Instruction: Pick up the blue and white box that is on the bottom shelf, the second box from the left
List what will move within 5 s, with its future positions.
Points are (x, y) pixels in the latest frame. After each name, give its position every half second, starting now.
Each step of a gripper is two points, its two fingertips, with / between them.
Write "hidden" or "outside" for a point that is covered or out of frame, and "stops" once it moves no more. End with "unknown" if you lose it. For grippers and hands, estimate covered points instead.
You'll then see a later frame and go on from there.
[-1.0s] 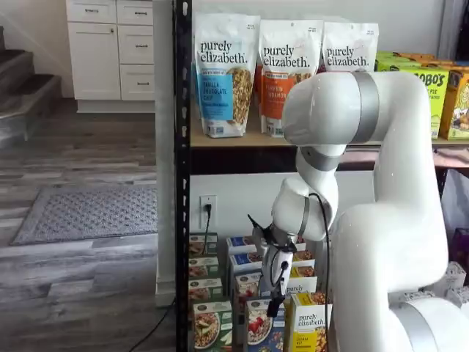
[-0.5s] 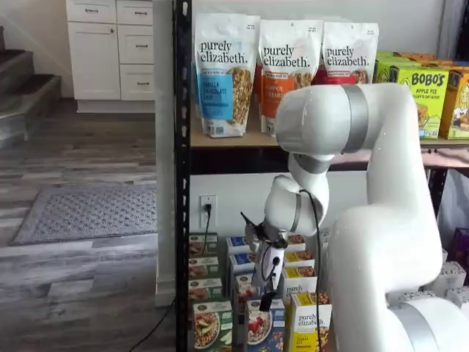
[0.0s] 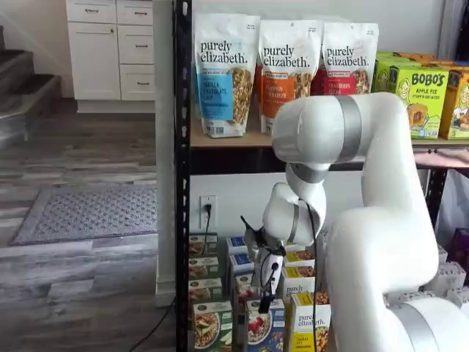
black two-finger gripper: (263, 312)/(262, 304) (263, 314)/(262, 306) (264, 317)/(263, 309) (266, 323)/(263, 313) (267, 327)/(264, 317) (267, 329)/(264, 318) (266, 328)/(264, 319) (265, 328)/(264, 320) (265, 328)/(264, 321) (265, 330)/(264, 322) (267, 333)/(266, 325)

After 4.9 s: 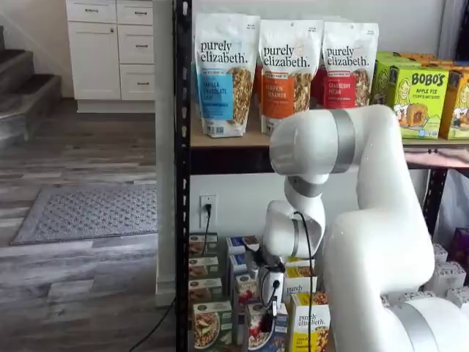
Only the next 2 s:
blue and white oatmeal box: (266, 332) (271, 337) (277, 337) (278, 328) (283, 312)
black two-finger gripper: (265, 331)/(265, 323) (272, 337)/(270, 329) (277, 339)/(275, 331) (278, 325)/(276, 318) (285, 300)/(282, 294)

